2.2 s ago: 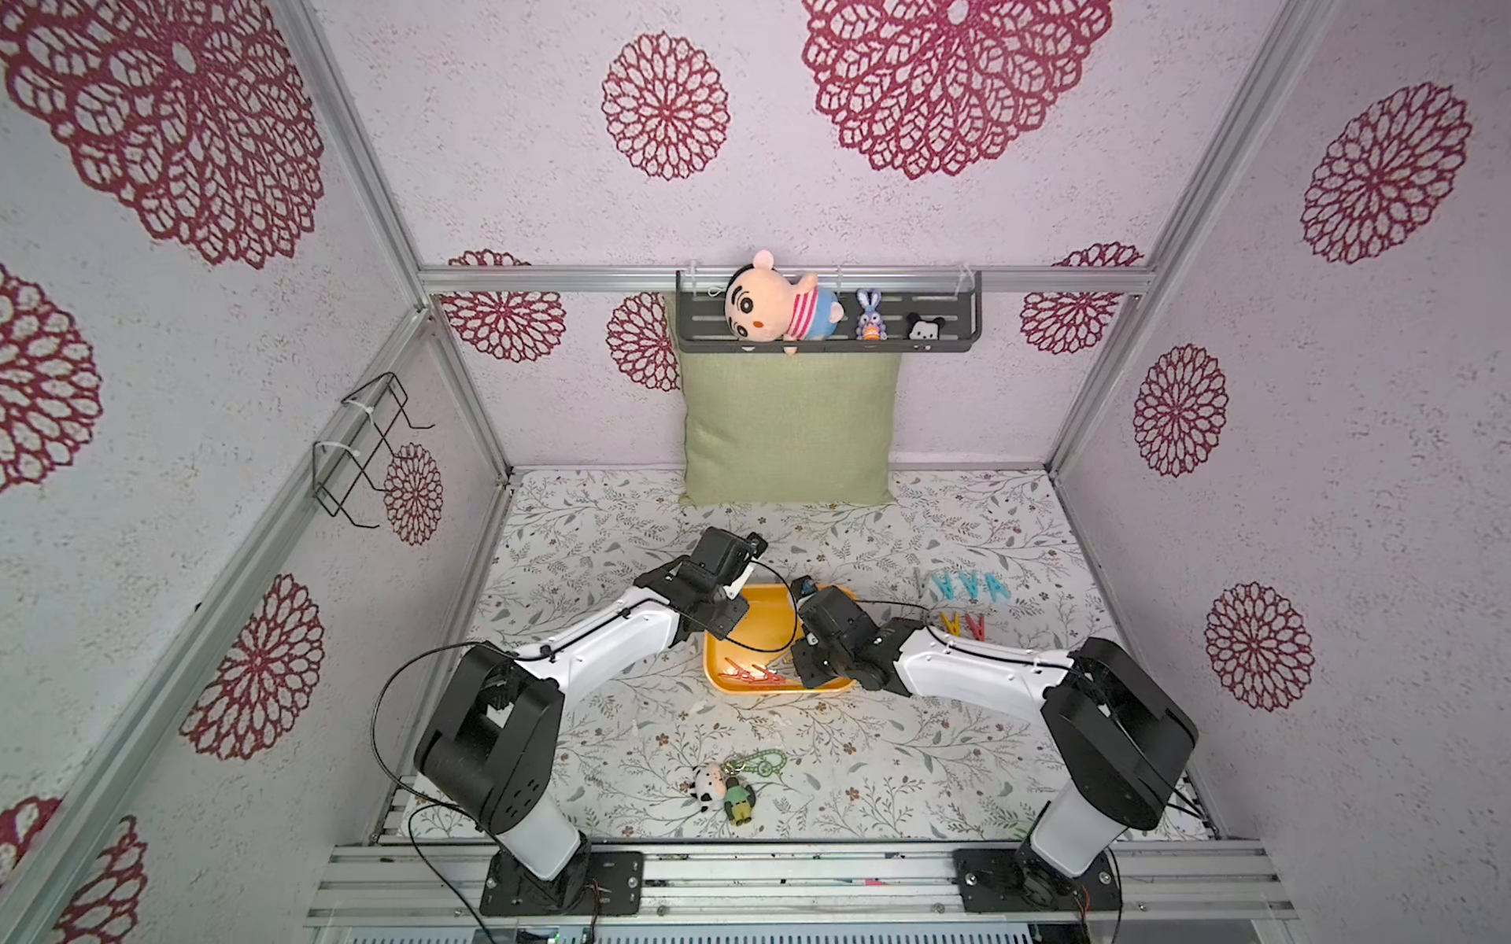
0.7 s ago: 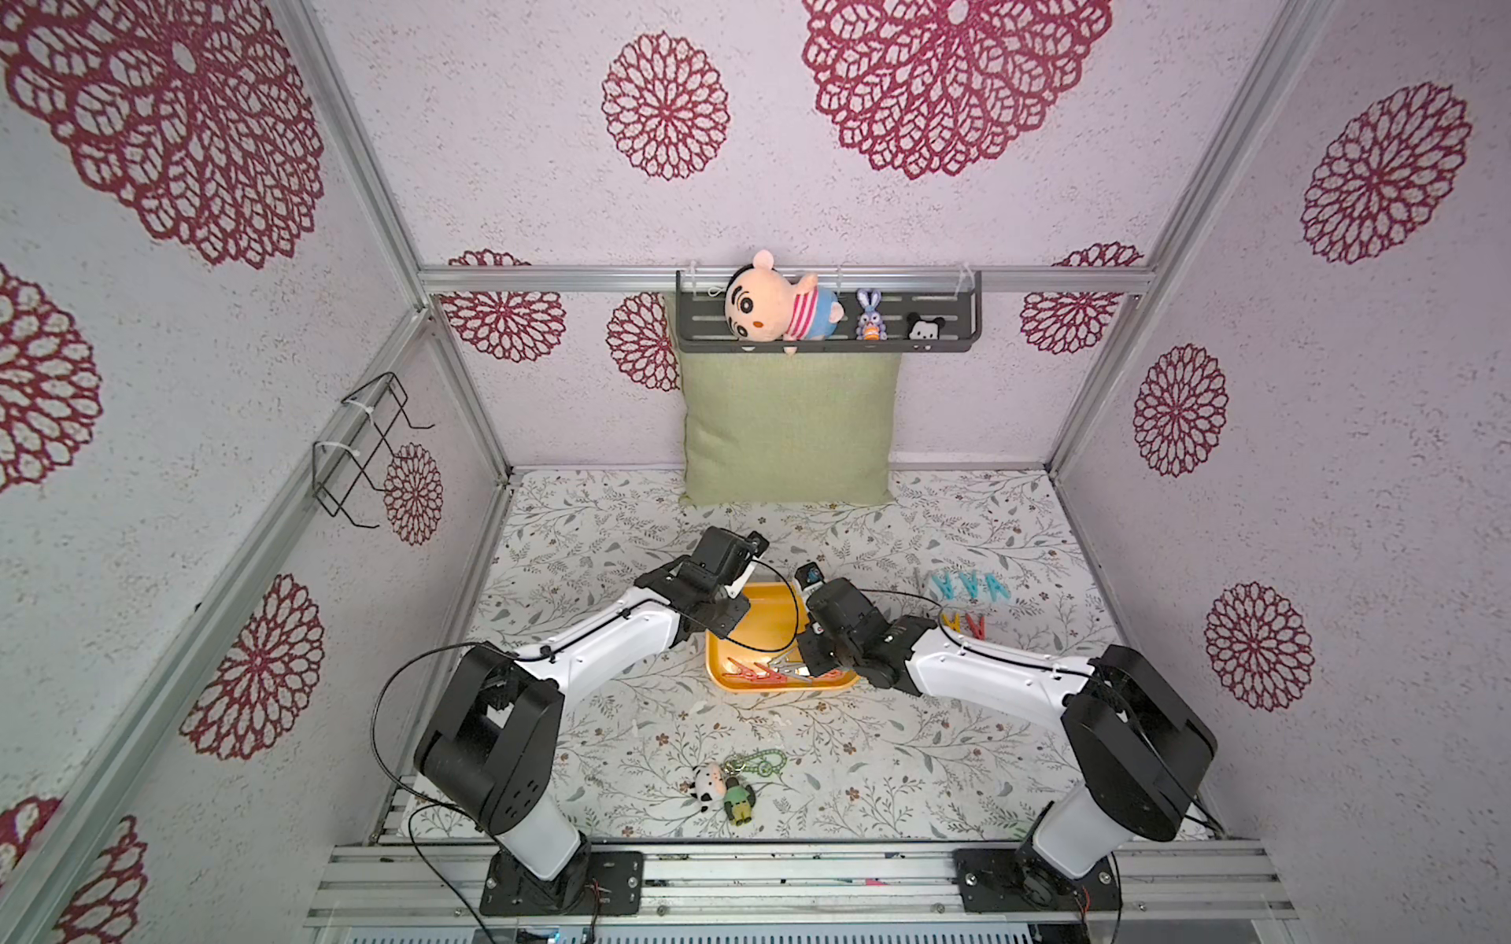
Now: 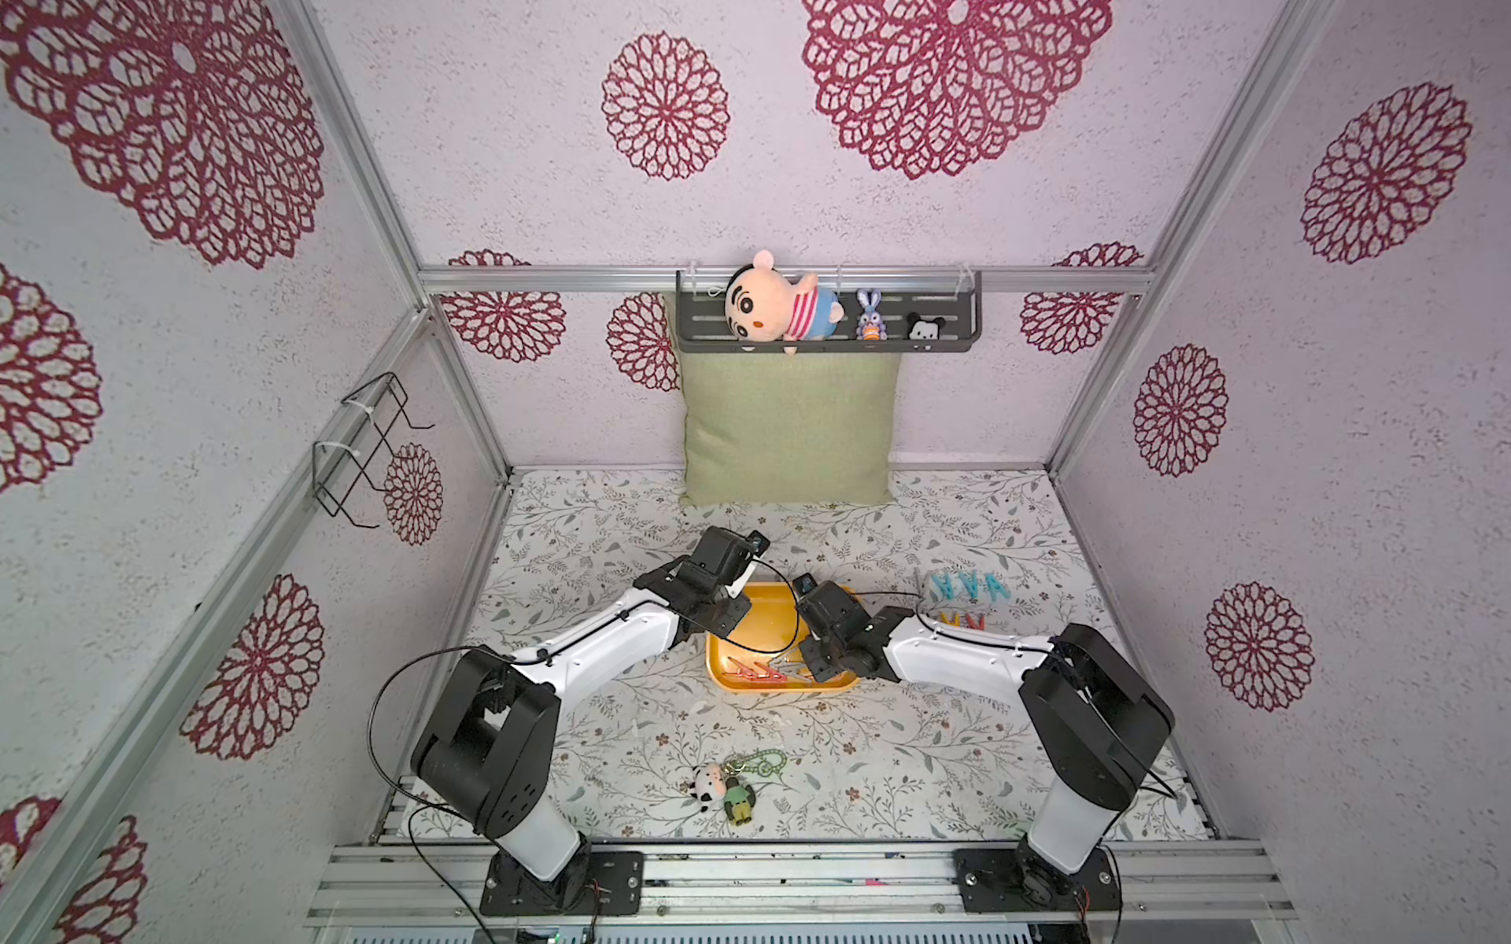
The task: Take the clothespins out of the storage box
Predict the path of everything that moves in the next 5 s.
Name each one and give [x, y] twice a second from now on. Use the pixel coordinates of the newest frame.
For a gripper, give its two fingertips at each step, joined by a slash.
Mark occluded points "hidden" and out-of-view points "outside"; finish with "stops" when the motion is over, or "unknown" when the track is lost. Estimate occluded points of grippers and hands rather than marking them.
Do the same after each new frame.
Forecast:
robot's right gripper: [817, 648]/[827, 643] [817, 650]/[830, 643] [818, 649]/[832, 641] [818, 644]/[834, 634] [814, 647]/[830, 638] [820, 667]/[840, 654] [817, 665]/[834, 654] [822, 654]/[823, 654] [805, 645]/[816, 639] [793, 651]/[808, 652] [785, 645]/[799, 650]

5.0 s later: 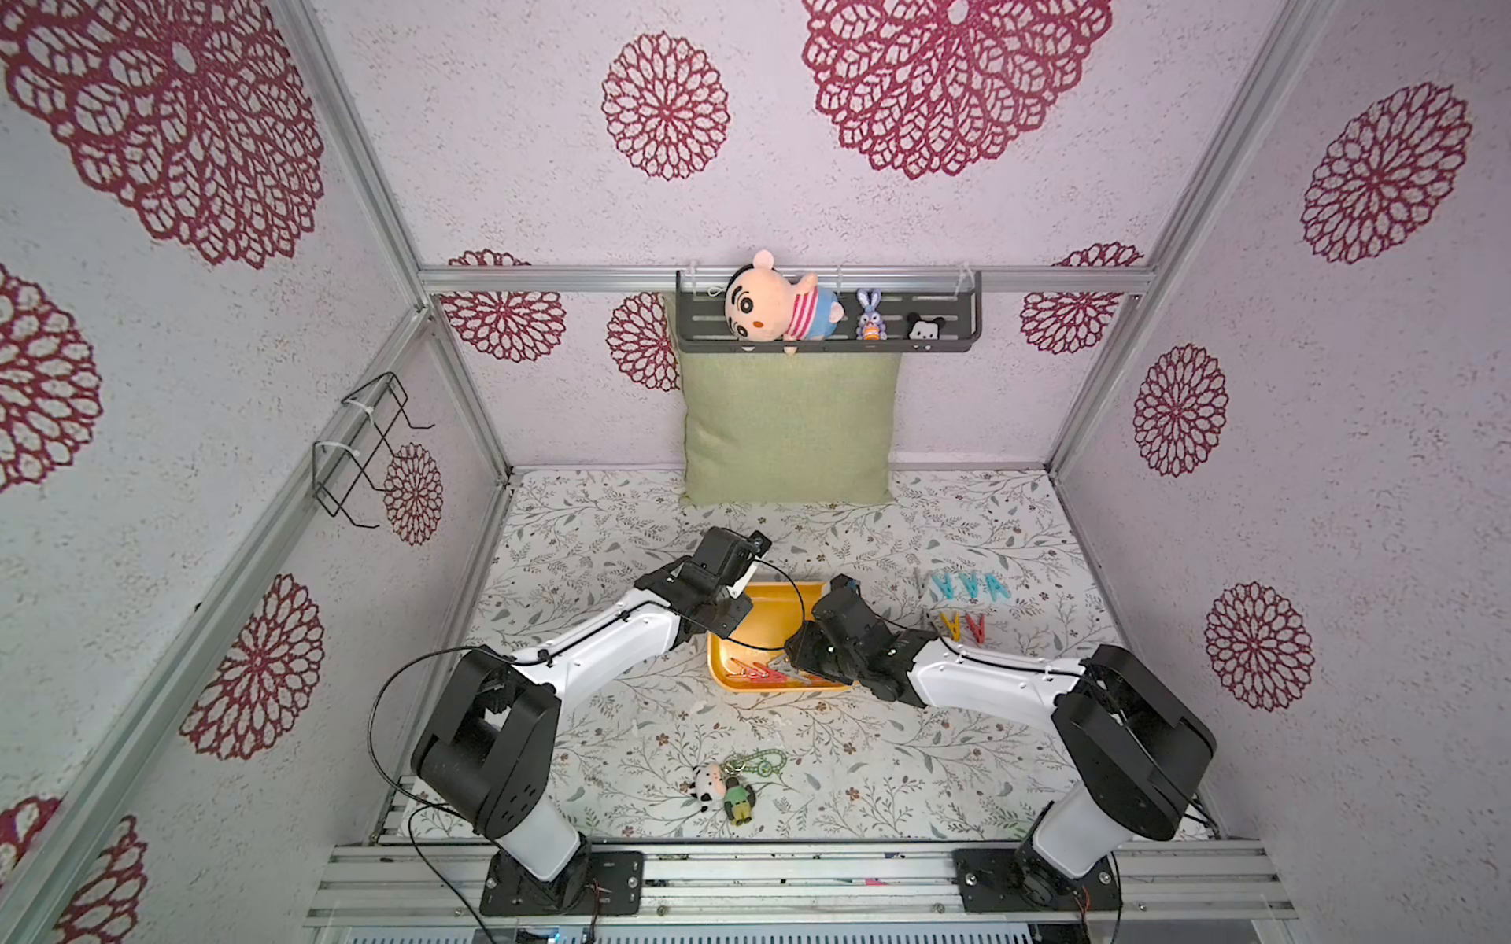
robot's right gripper: [785, 645]/[799, 650] [782, 649]/[796, 656] [782, 649]/[795, 656] [785, 645]/[791, 649] [788, 642]/[789, 643] [824, 616]/[826, 616] [955, 600]/[958, 601] [998, 601]/[1001, 601] [995, 606]/[998, 606] [1000, 614]/[1002, 614] [996, 621]/[998, 621]

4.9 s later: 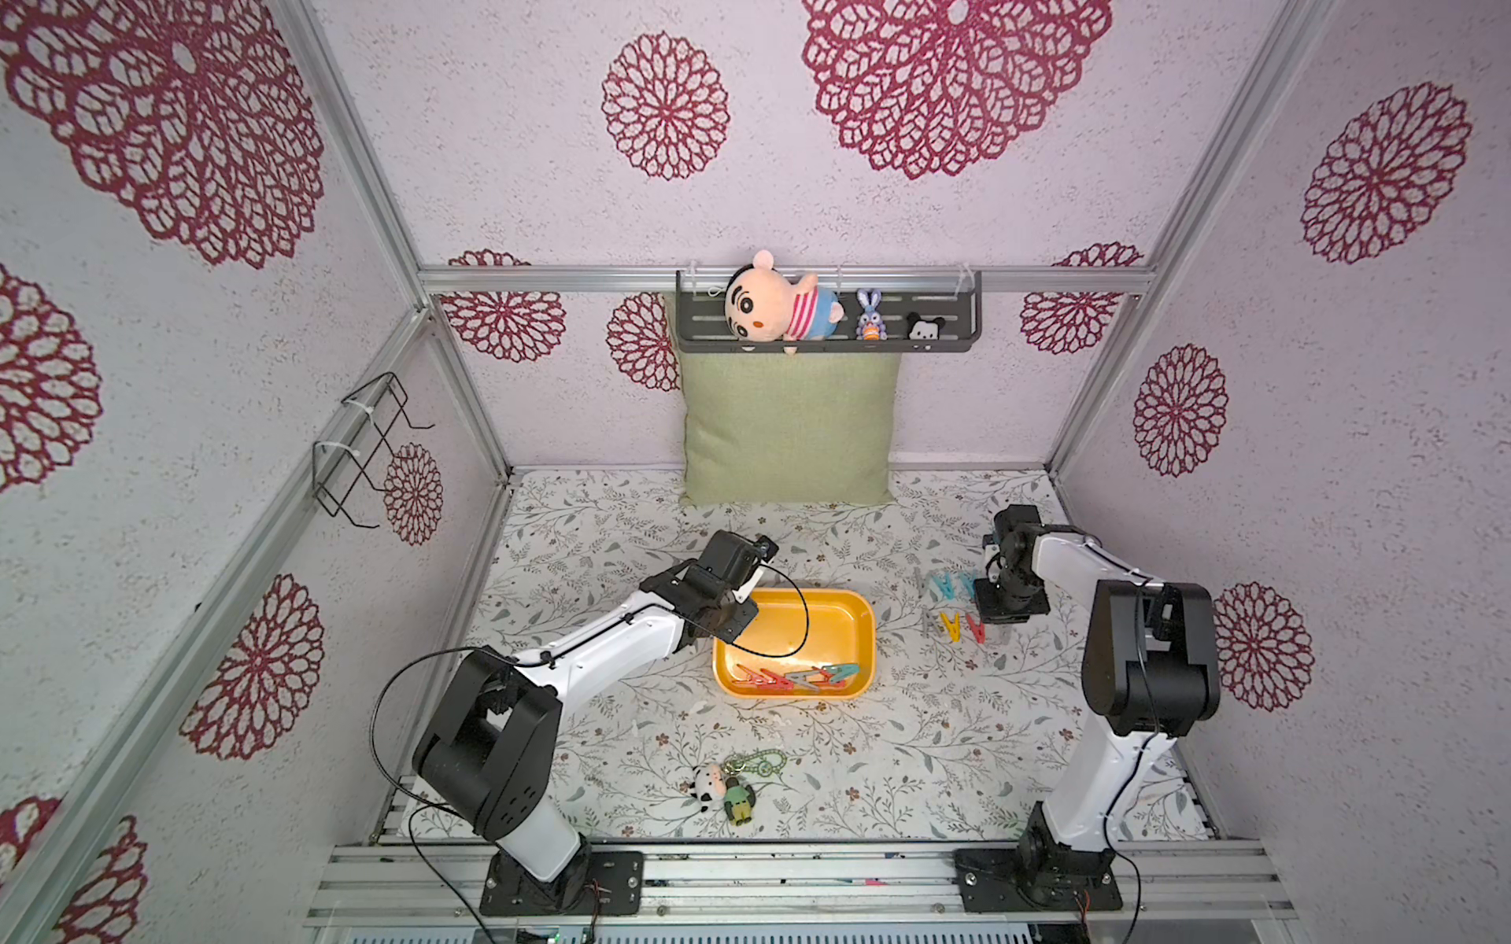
robot's right gripper: [997, 620]/[999, 620] [996, 622]/[999, 622] [991, 619]/[1002, 618] [990, 562]/[1004, 561] [847, 605]/[859, 600] [830, 678]/[846, 668] [827, 690]/[852, 672] [829, 689]/[843, 677] [828, 674]/[834, 669] [834, 661]/[840, 657] [857, 654]/[865, 652]

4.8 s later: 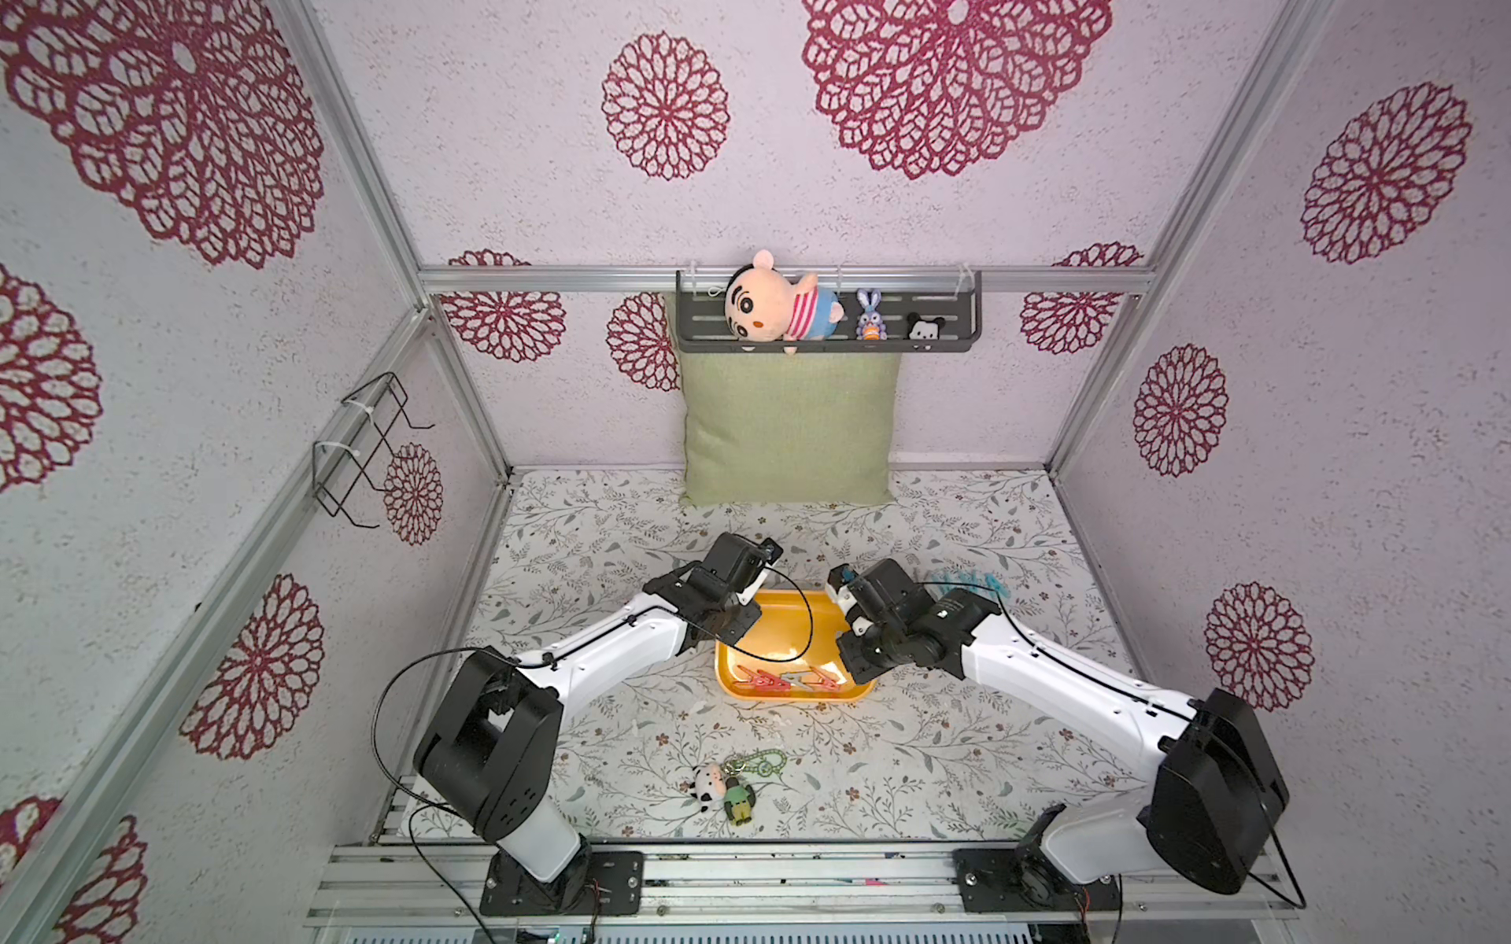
robot's right gripper: [844, 656]/[851, 653] [891, 660]/[900, 658] [928, 680]/[937, 679] [934, 684]/[944, 683] [937, 678]/[951, 675] [932, 671]/[948, 669] [929, 669]/[941, 667] [938, 668]/[952, 667] [944, 665]/[944, 665] [938, 661]/[949, 660] [917, 663]/[949, 662]

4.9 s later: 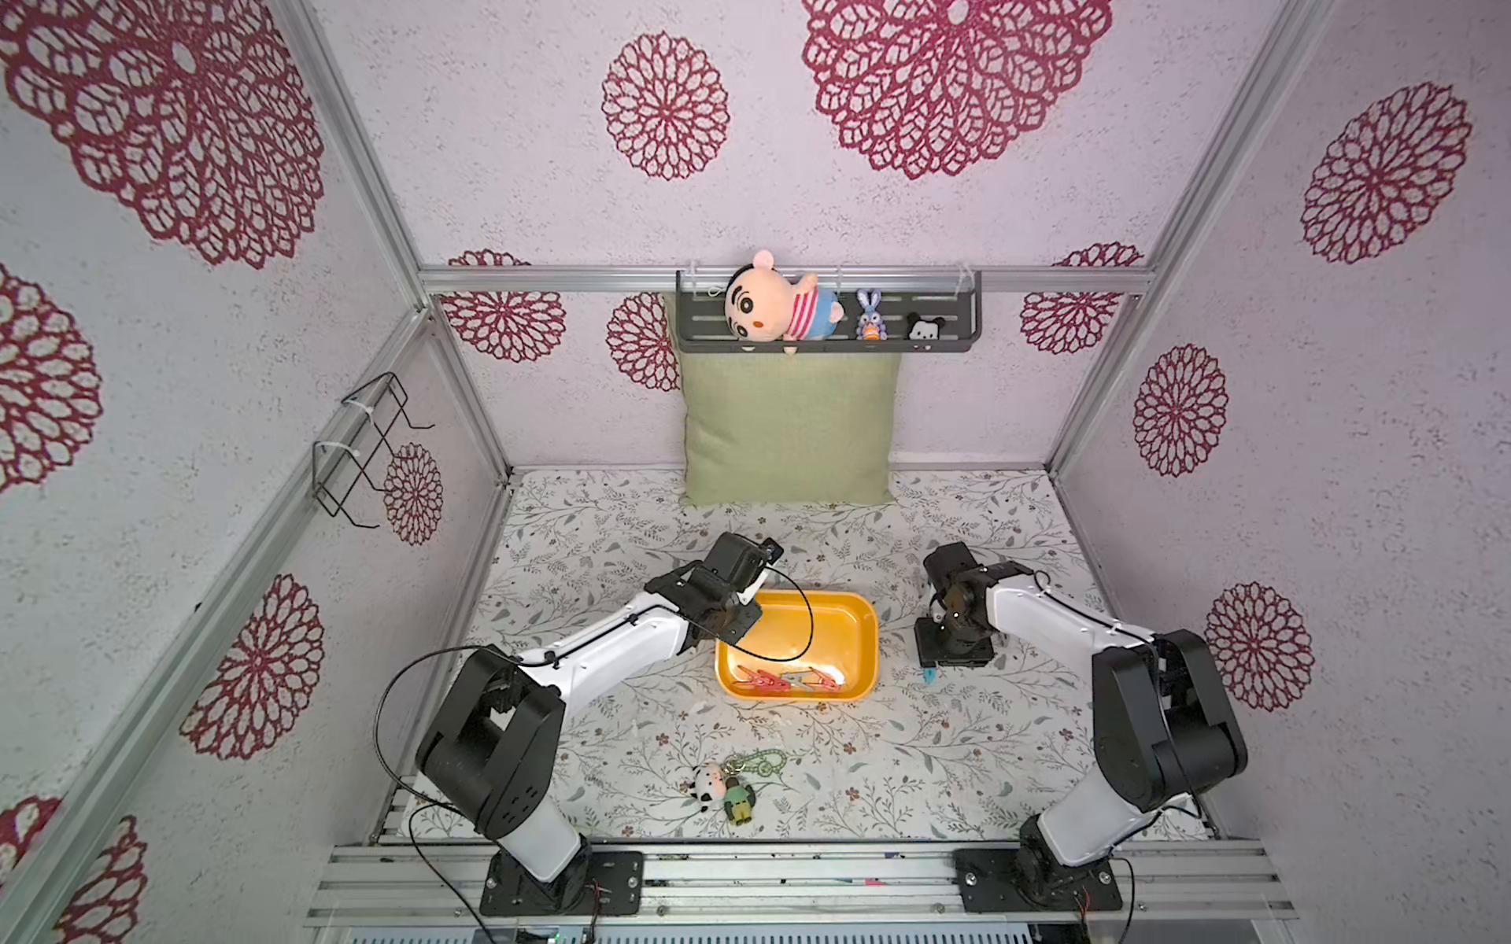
robot's right gripper: [921, 662]/[952, 661] [918, 674]/[950, 672] [930, 678]/[960, 675] [914, 630]/[942, 630] [832, 658]/[853, 649] [808, 671]/[826, 662] [819, 674]/[837, 666] stops

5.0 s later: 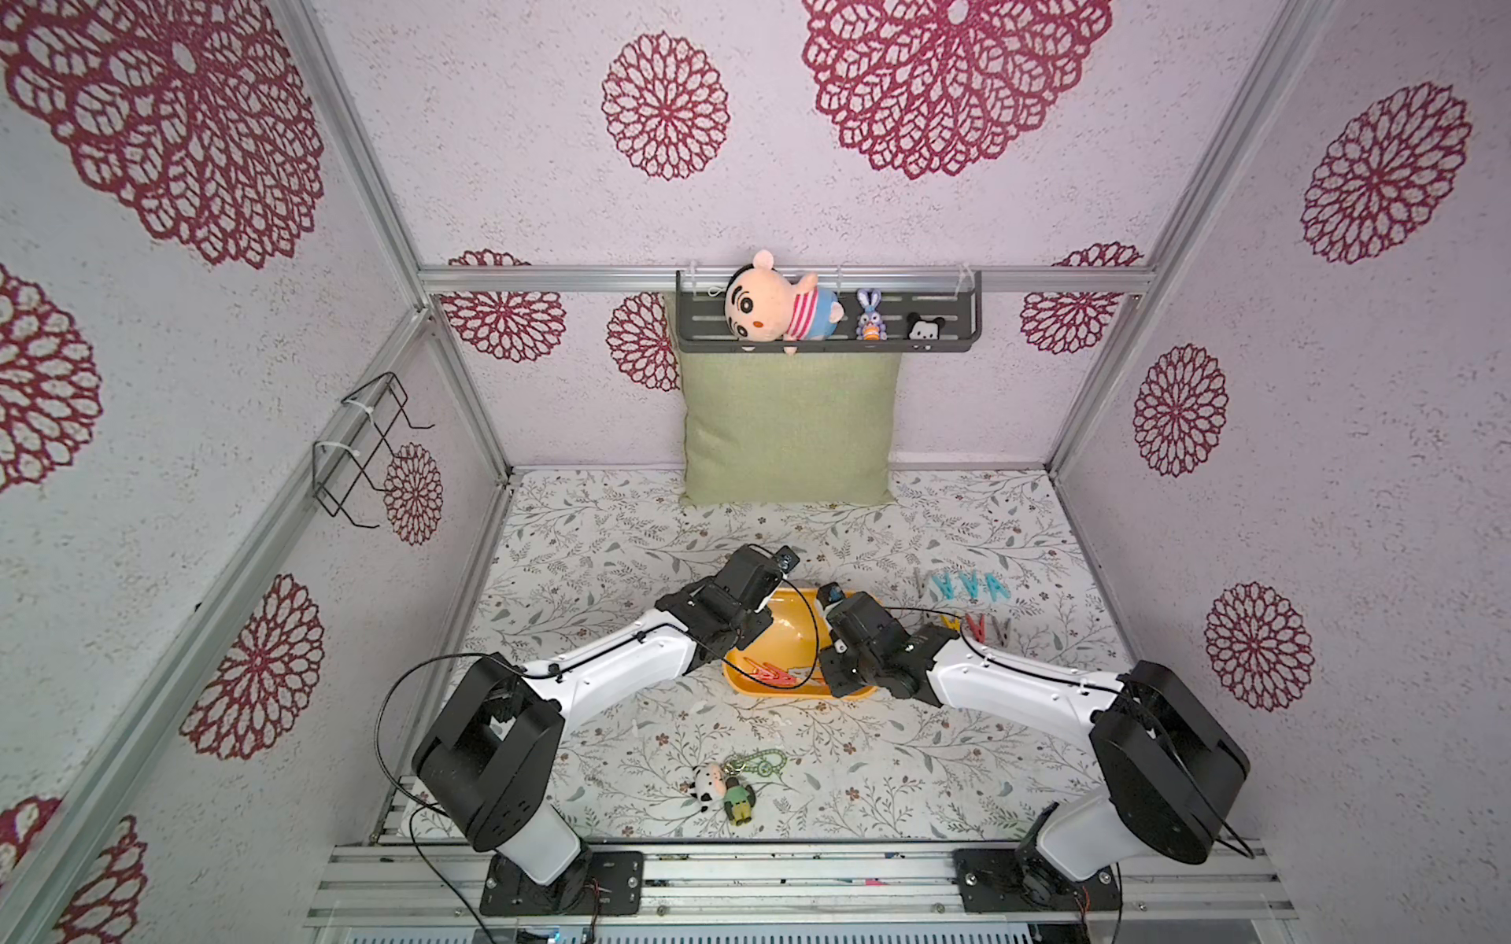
red clothespin: [789, 677] [791, 680] [792, 680] [798, 680] hidden hidden hidden [979, 682] [965, 682] stops
robot's right gripper: [823, 665]/[839, 658] [821, 678]/[835, 671] [825, 672]/[835, 667] [827, 664]/[830, 663] [837, 638]/[840, 637] [896, 624]/[900, 623] [968, 648]/[972, 648] [981, 664]/[984, 665] [966, 667]/[969, 668] stops

